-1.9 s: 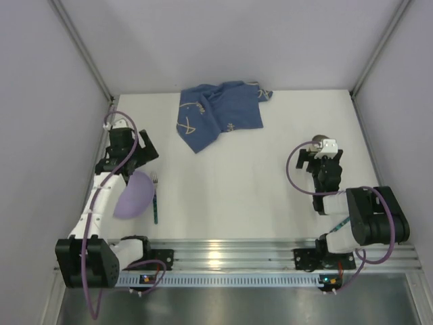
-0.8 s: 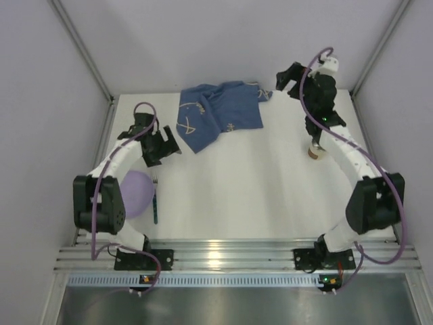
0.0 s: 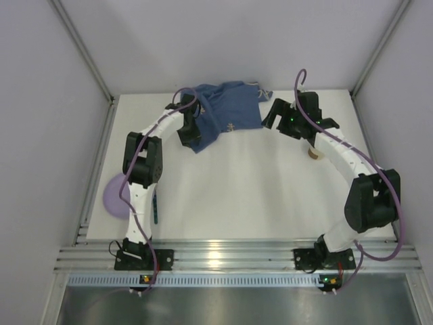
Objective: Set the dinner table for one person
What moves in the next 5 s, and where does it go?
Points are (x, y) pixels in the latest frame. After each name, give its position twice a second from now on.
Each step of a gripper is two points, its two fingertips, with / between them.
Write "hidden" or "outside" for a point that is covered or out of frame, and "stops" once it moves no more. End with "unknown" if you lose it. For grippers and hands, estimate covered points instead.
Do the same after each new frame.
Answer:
blue cloth placemat: (221, 112) (221, 114) (219, 116) (217, 118) (226, 141) (234, 159) (235, 163) stops
metal cup: (318, 147) (318, 147) hidden hidden hidden (318, 147) (318, 147) (318, 147) (319, 144) (294, 104) (282, 122)
robot's left gripper: (191, 147)/(198, 145) (194, 151)/(194, 151) (191, 156)/(191, 156) (189, 157)/(189, 157) (171, 166)/(171, 166) (169, 189)/(169, 189) (160, 182)/(182, 175) (160, 177)/(182, 171) (159, 177)/(181, 172) (160, 169)/(183, 164) (150, 170)/(173, 163)
robot's right gripper: (262, 124)/(282, 131) (249, 119)/(267, 126) (249, 121)/(266, 128) (255, 125)/(255, 125) (277, 148)/(277, 149) (289, 188)/(294, 190) (292, 147)/(317, 155) (321, 144)/(342, 155) (325, 155)/(327, 156) (303, 108)/(306, 109) (282, 131)/(288, 133)

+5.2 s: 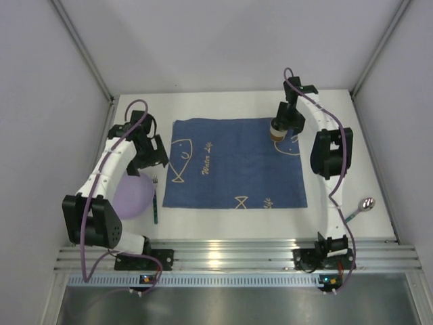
blue cloth placemat: (235, 163) (235, 163) (235, 163) (235, 163) (235, 163) (235, 163) (235, 163) (235, 163) (235, 163) (231, 165) (224, 166)
purple plate: (129, 195) (128, 195) (128, 195) (124, 194) (137, 184) (222, 155) (231, 165) (231, 165) (230, 165) (225, 166) (218, 166)
metal cup: (279, 129) (279, 129) (279, 129) (279, 129) (279, 129) (279, 129) (279, 129) (279, 129) (278, 130) (275, 131) (272, 135)
green-handled fork: (155, 198) (155, 198) (156, 198) (156, 198) (156, 198) hidden (156, 198) (156, 198) (156, 198) (156, 197) (147, 175)
robot's left gripper: (140, 175)/(163, 167) (127, 188)/(148, 179) (135, 189)/(154, 182) (139, 187)/(149, 184) (156, 168)/(156, 168) (245, 163)/(245, 163) (237, 161)/(258, 167) (146, 190)/(167, 186) (153, 196)/(163, 194) (157, 195)/(157, 195) (144, 170)/(145, 170)
robot's right gripper: (279, 132)/(292, 135) (289, 120)/(308, 125) (294, 147)/(314, 151) (294, 144)/(312, 149) (293, 140)/(312, 145) (316, 145)/(335, 151) (319, 154)/(339, 160) (312, 162)/(331, 168) stops

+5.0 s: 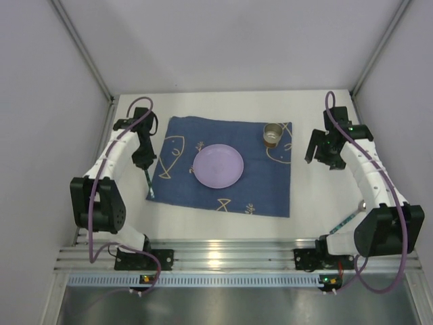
blue cloth placemat: (223, 167) (223, 167) (223, 167) (223, 167) (223, 167) (223, 167) (223, 167) (223, 167) (223, 166) (230, 165) (235, 165)
purple plate: (218, 166) (218, 166) (218, 166) (218, 166) (218, 166) (218, 166) (218, 166) (218, 166) (219, 166) (225, 166) (231, 166)
metal cup: (272, 135) (272, 135) (272, 135) (272, 135) (272, 135) (272, 135) (272, 135) (272, 135) (272, 135) (277, 132) (281, 131)
green-handled fork: (146, 173) (153, 187) (153, 187) (152, 186) (153, 176) (161, 160) (179, 159) (179, 159) (180, 159) (186, 161) (191, 162)
robot's left gripper: (144, 168)/(146, 168) (169, 150)/(173, 149) (146, 184)/(158, 181) (146, 186)/(153, 183) (147, 184)/(149, 184) (169, 148)/(171, 148) (178, 156)/(182, 156) (167, 149)/(185, 149) (156, 158)/(175, 157) (153, 157)/(172, 156) (151, 157)/(171, 156)
robot's right gripper: (310, 162)/(330, 167) (309, 162)/(329, 167) (309, 167)/(329, 173) (307, 167)/(327, 172) (307, 166)/(327, 171) (304, 168)/(324, 173) (297, 166)/(316, 172) (283, 172)/(298, 180) (281, 171)/(288, 175) (294, 164)/(295, 164) (313, 151)/(336, 161)

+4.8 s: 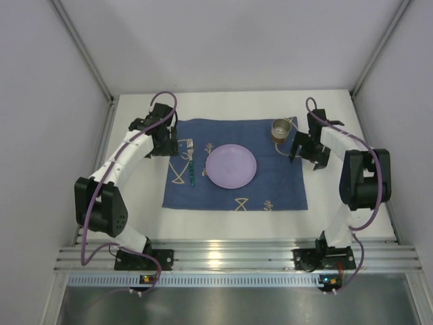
green-handled spoon: hidden (353, 215) (352, 214) (348, 209) (337, 194) (286, 149) (274, 166) (270, 165) stops
robot's left gripper: (151, 157)/(171, 155) (155, 160)/(175, 159) (160, 162)/(180, 162) (159, 162)/(179, 161) (159, 164)/(180, 163) (160, 164)/(180, 162) (158, 168)/(178, 165) (157, 166)/(178, 163) (155, 155)/(176, 152) (139, 132)/(163, 128) (128, 180)/(149, 175)
robot's right gripper: (293, 161)/(314, 168) (345, 184)/(365, 203) (350, 204)/(361, 223) (350, 211)/(351, 212) (344, 187)/(345, 188) (284, 147)/(285, 147) (274, 164)/(275, 164) (269, 161)/(273, 162) (263, 156)/(270, 156) (273, 139)/(298, 137) (269, 163)/(291, 161)

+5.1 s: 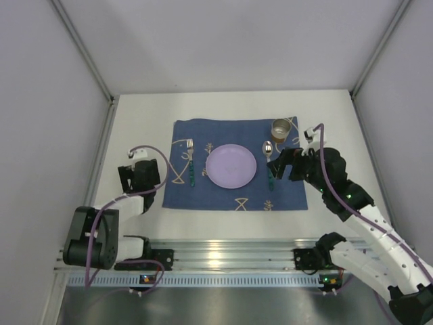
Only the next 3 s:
robot's left gripper: (128, 179)/(149, 174) (132, 164)/(153, 158) (140, 160)/(161, 157) stops
robot's right gripper: (268, 163)/(290, 161) (263, 160)/(284, 158) (264, 159)/(286, 157) (290, 173)/(314, 171) (300, 159)/(324, 158) (301, 152)/(325, 152) (301, 152)/(325, 152)

